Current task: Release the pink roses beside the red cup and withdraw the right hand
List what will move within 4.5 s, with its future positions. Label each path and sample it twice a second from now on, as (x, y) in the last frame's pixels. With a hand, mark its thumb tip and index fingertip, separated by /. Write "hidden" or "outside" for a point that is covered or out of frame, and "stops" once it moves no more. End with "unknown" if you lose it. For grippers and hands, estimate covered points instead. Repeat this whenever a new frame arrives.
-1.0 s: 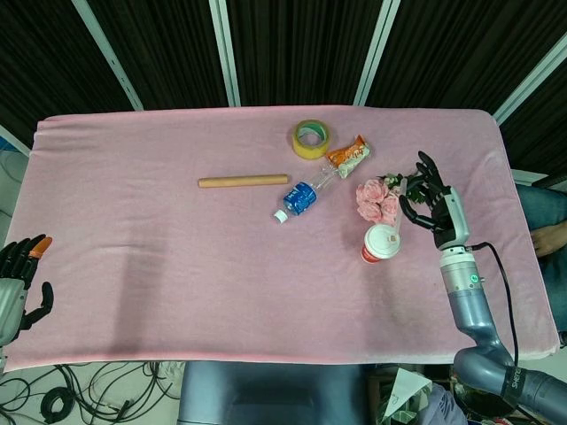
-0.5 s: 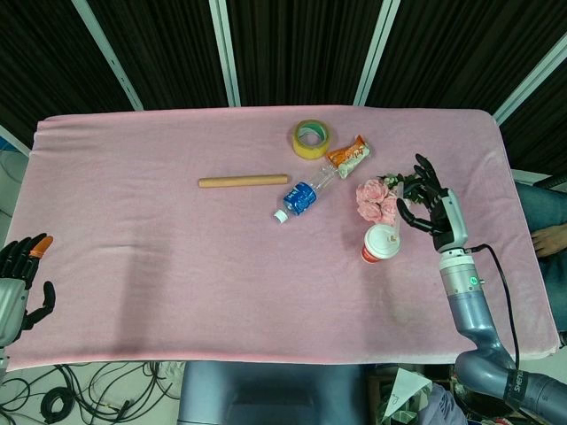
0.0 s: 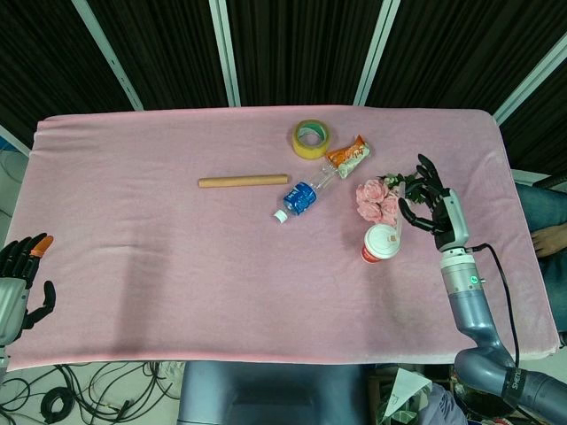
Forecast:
translucent drinking straw: (400, 211) (400, 212) (398, 211) (397, 212) (396, 214) (396, 216) (396, 220) (396, 228) (392, 240) (392, 241)
right robot hand: (400, 199)/(406, 191) (400, 201)/(404, 192) (399, 200)/(403, 192) (398, 200)/(403, 193) (397, 201)/(402, 194) (396, 204)/(401, 196) (397, 209)/(401, 201) (396, 216)/(400, 204) (405, 224)/(414, 198) (434, 236)/(455, 182)

